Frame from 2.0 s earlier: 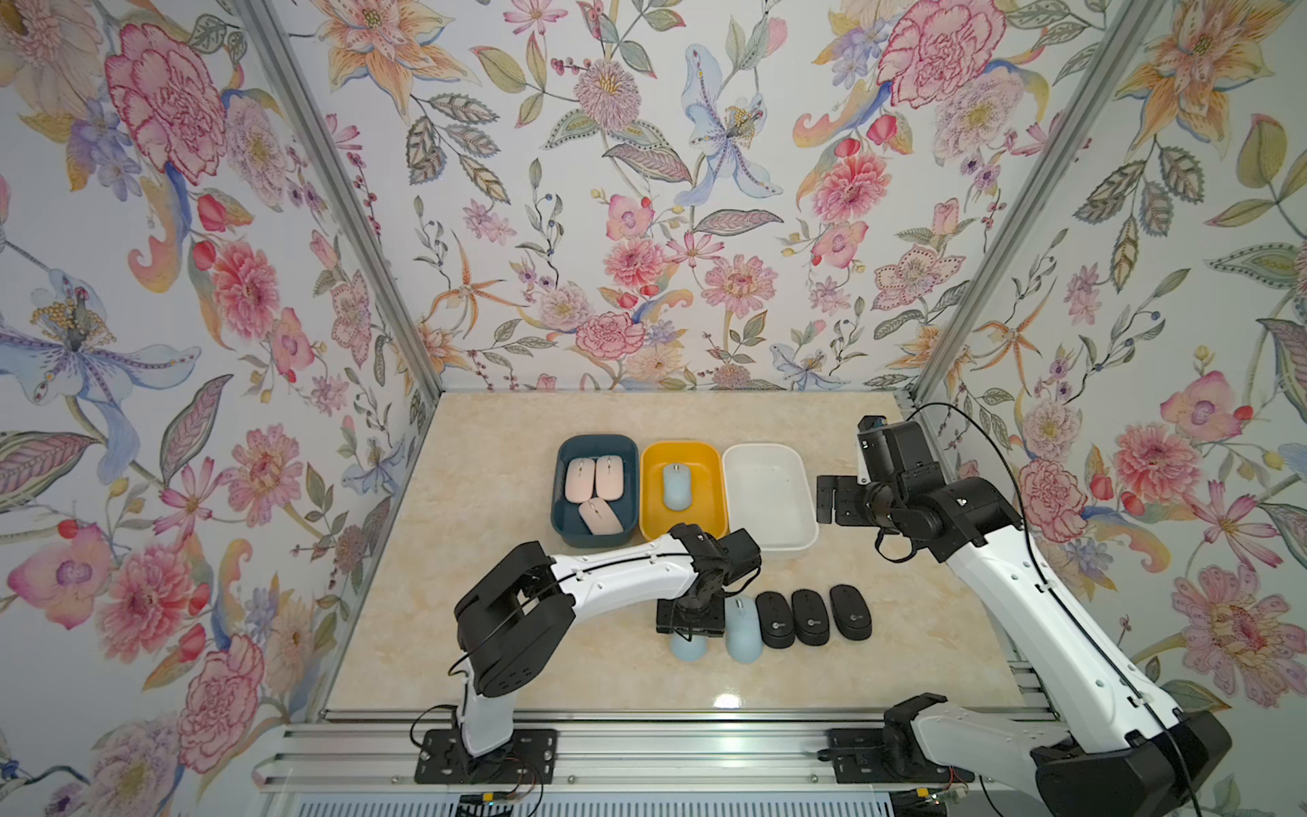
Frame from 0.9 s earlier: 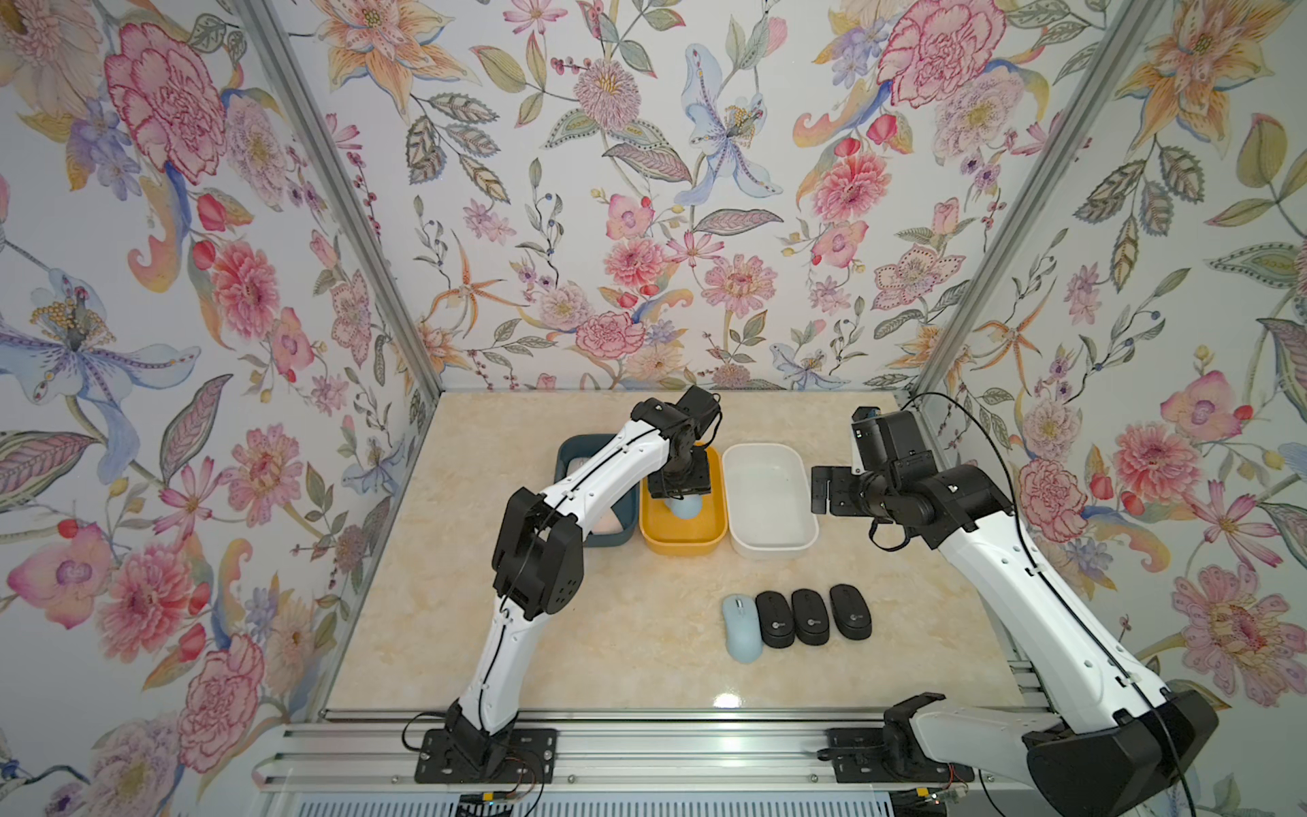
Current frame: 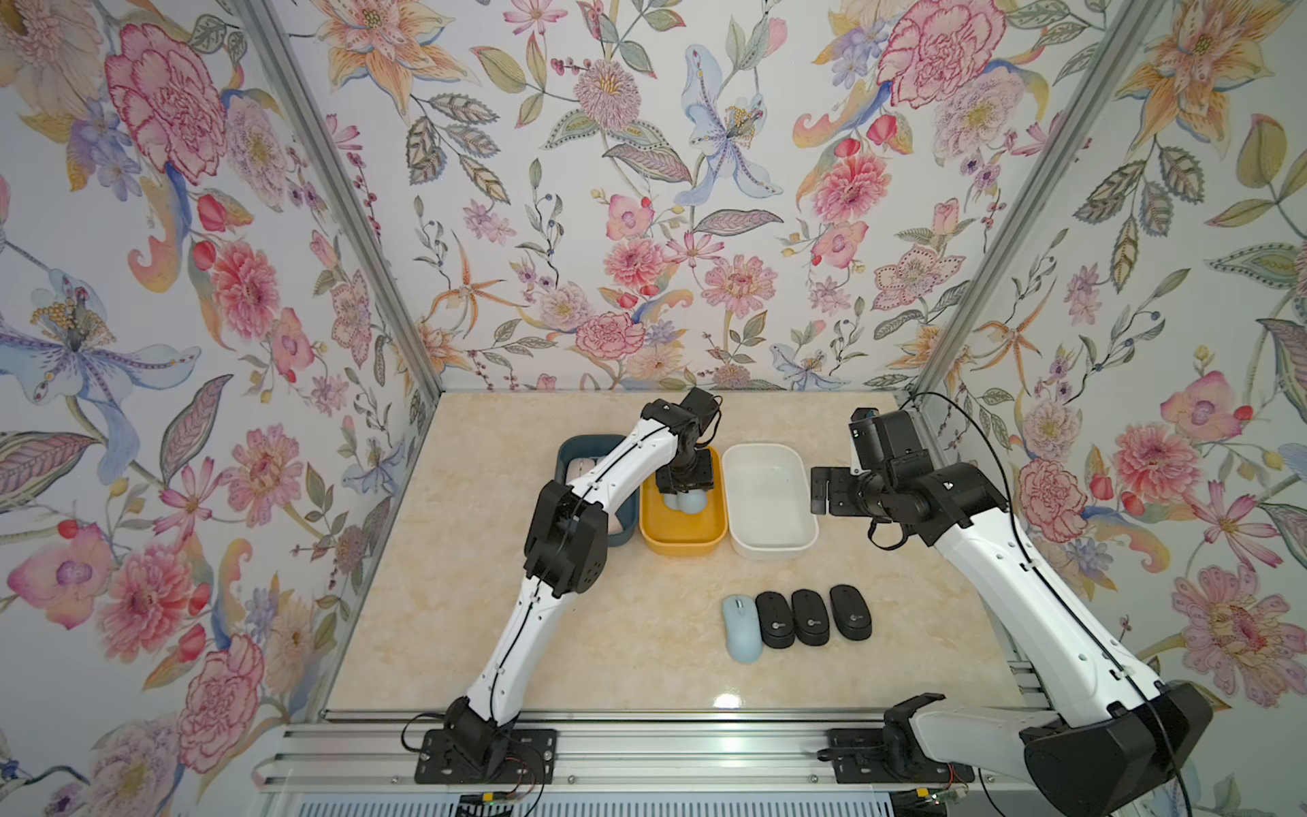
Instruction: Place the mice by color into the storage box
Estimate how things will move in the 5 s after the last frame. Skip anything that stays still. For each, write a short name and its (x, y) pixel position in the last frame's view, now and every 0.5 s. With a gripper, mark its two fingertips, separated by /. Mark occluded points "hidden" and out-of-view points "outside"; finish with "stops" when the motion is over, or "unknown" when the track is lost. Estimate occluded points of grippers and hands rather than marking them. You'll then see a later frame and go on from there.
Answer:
robot's left gripper: (678, 491)/(705, 488) (673, 489)/(709, 485) (674, 502)/(717, 503) (696, 601)/(744, 607) (711, 631)/(762, 637) (719, 637)/(768, 643) (722, 633)/(769, 639) (715, 627)/(761, 632) (710, 627)/(755, 632) stops

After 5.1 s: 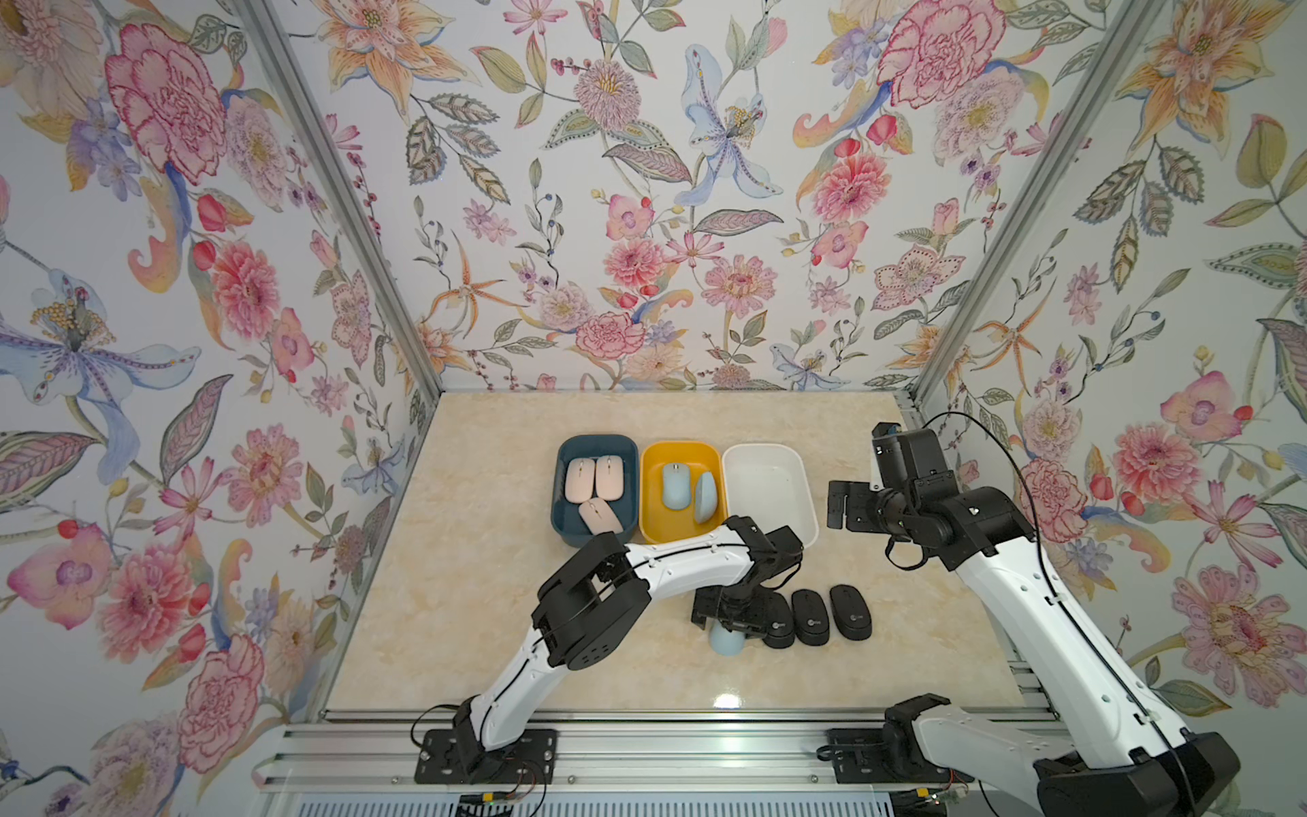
light blue mouse: (727, 623) (723, 623) (703, 598) (692, 513) (676, 502) (668, 507) (668, 513) stops
robot's left gripper: (705, 627)/(747, 635) (708, 626)/(741, 633) (687, 602)/(721, 606) (677, 516)/(710, 514) (659, 507)/(690, 504) (653, 509)/(682, 508) (652, 510)/(686, 509) (652, 503)/(689, 502) (677, 484)/(723, 486) (671, 495)/(718, 497) (666, 491)/(713, 492)
robot's right gripper: (830, 501)/(891, 505) (829, 503)/(890, 507) (826, 504)/(886, 508) (827, 504)/(888, 508) (833, 517)/(894, 521) (833, 523)/(894, 527) (840, 547)/(901, 554) (843, 559)/(902, 568) (843, 587)/(900, 596) (830, 603)/(882, 614) (829, 606)/(878, 620)

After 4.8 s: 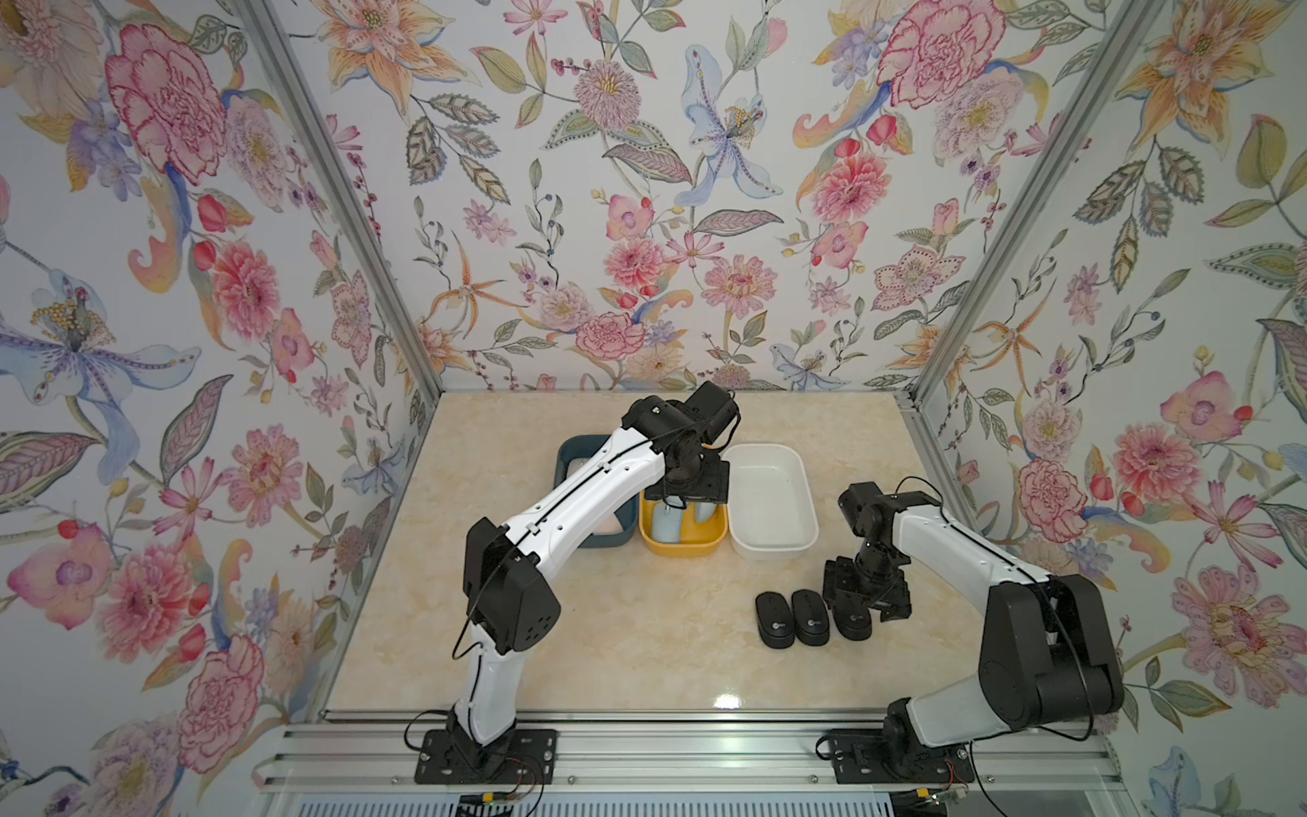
black mouse: (850, 611) (850, 611) (852, 611) (850, 611) (850, 611) (853, 597) (861, 547) (817, 497) (784, 477) (761, 478) (755, 481)
robot's left gripper: (669, 492)/(716, 494) (660, 490)/(707, 491) (652, 487)/(699, 486) (649, 487)/(696, 485) (647, 488)/(693, 485) (647, 488)/(693, 485) (647, 488)/(693, 485) (642, 489)/(689, 485) (635, 491)/(683, 486) (628, 488)/(675, 482) (620, 494)/(668, 486)
robot's right gripper: (830, 607)/(880, 619) (828, 607)/(875, 620) (829, 610)/(872, 626) (832, 611)/(867, 624) (833, 611)/(867, 623) (837, 597)/(871, 610) (843, 545)/(877, 558) (805, 487)/(838, 495) (764, 479)/(795, 483) (741, 482)/(770, 485) (738, 483)/(767, 486)

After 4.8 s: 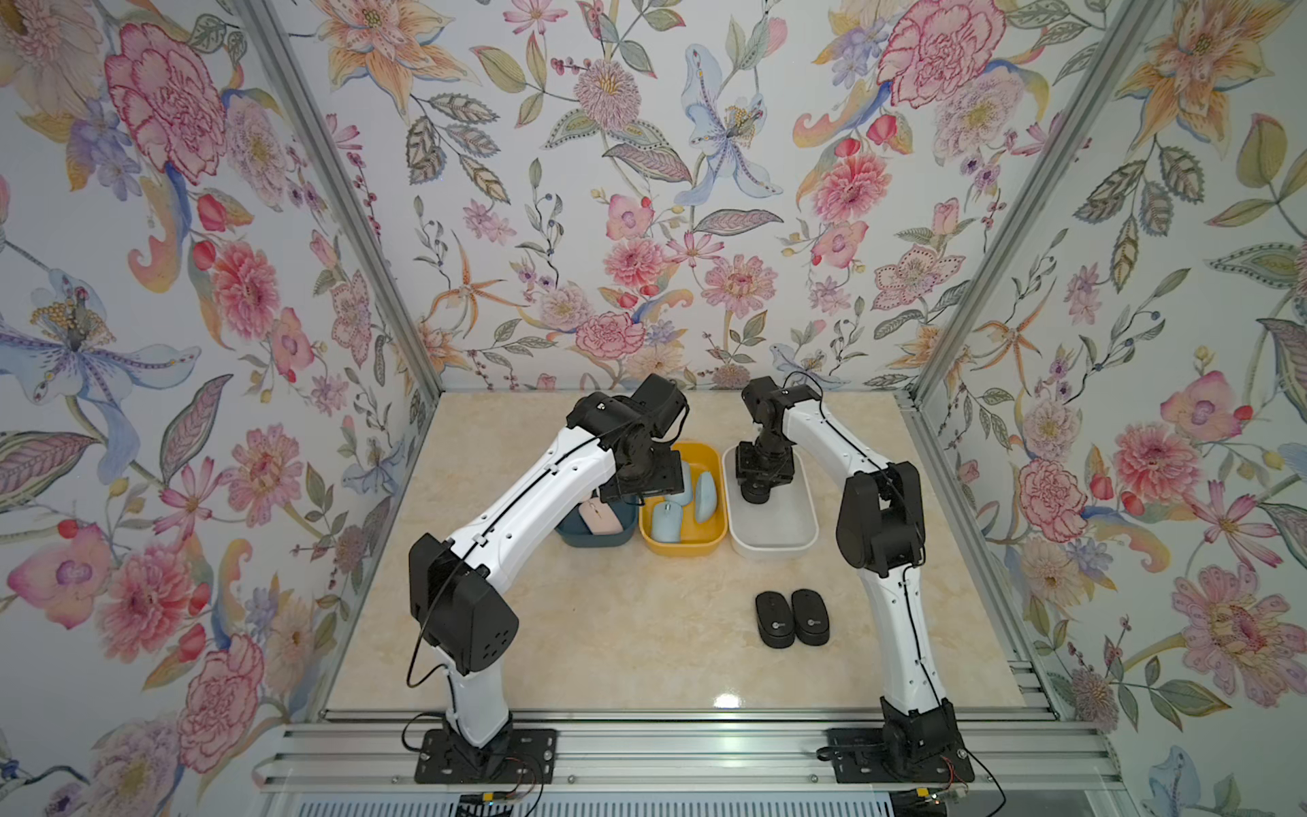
robot's right gripper: (739, 482)/(768, 485) (737, 486)/(767, 488) (737, 475)/(772, 476) (777, 460)/(819, 461) (815, 540)/(863, 539) (815, 598)/(861, 598) (806, 619)/(852, 621) (792, 622)/(836, 624) stops

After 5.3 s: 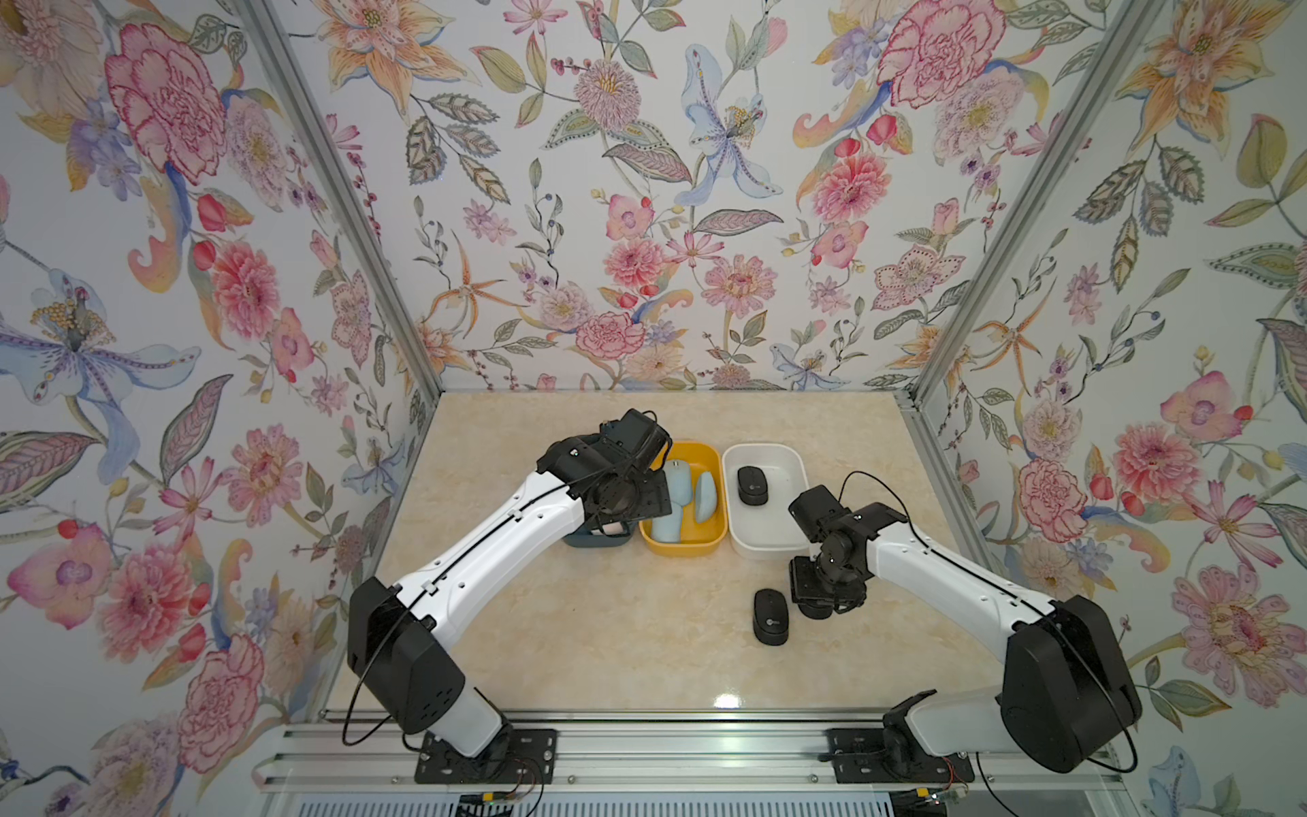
black mouse: (813, 590) (805, 542) (777, 496) (760, 489) (762, 484) (774, 487) stops
robot's right gripper: (796, 598)/(831, 600) (787, 551)/(822, 552) (759, 499)/(793, 497) (747, 501)/(777, 499) (748, 495)/(777, 494) (758, 494)/(788, 495) (757, 492)/(790, 493) (761, 483)/(796, 483) (772, 489)/(812, 487) (799, 560)/(846, 560) (789, 607)/(836, 607)

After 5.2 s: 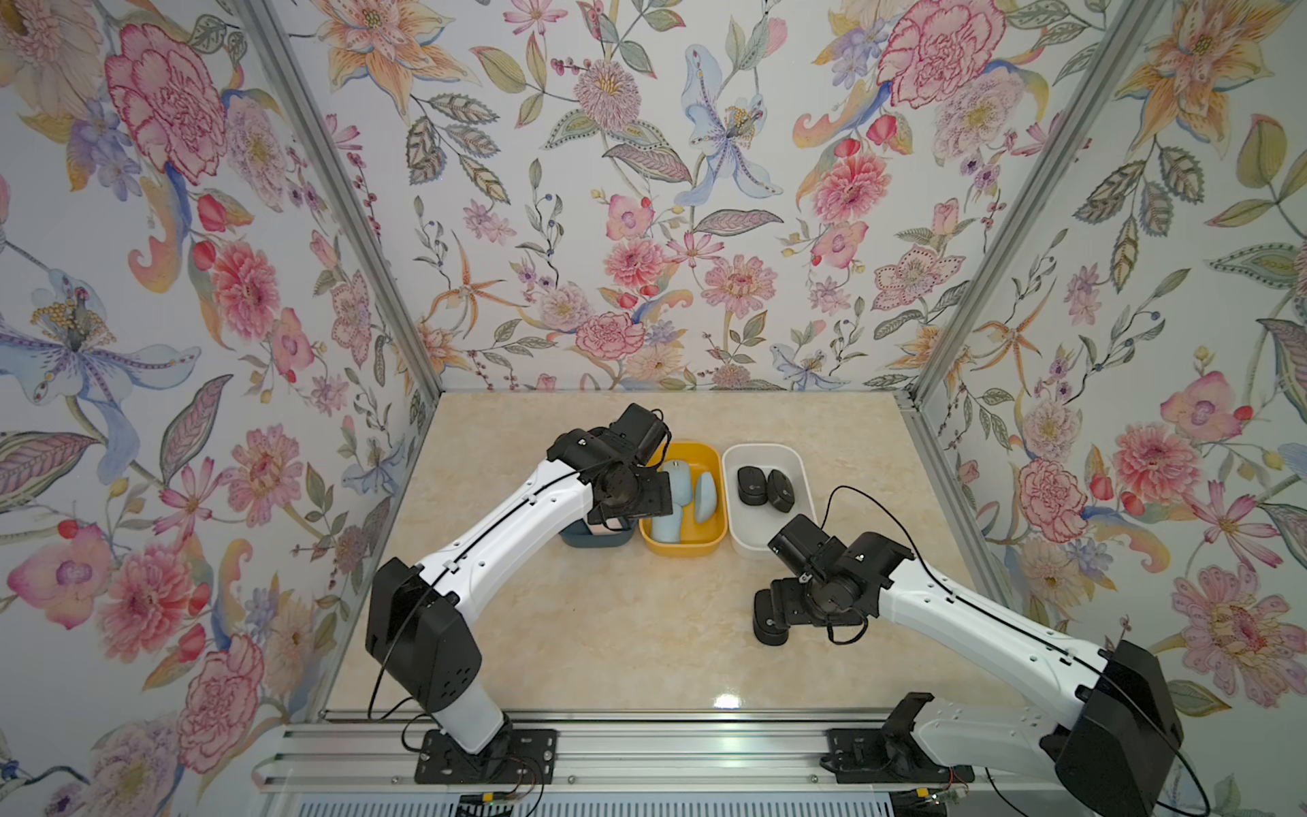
black mouse: (770, 617) (770, 617) (770, 617) (770, 617) (771, 614) (772, 586) (771, 514) (766, 504) (760, 509) (760, 519) (762, 527)
robot's right gripper: (779, 612)/(826, 611) (752, 622)/(797, 619) (744, 621)/(789, 619) (747, 622)/(789, 622) (756, 625)/(789, 625) (751, 598)/(785, 597) (757, 511)/(791, 511) (747, 509)/(778, 509) (745, 516)/(774, 516) (740, 515)/(776, 515) (746, 466)/(783, 466)

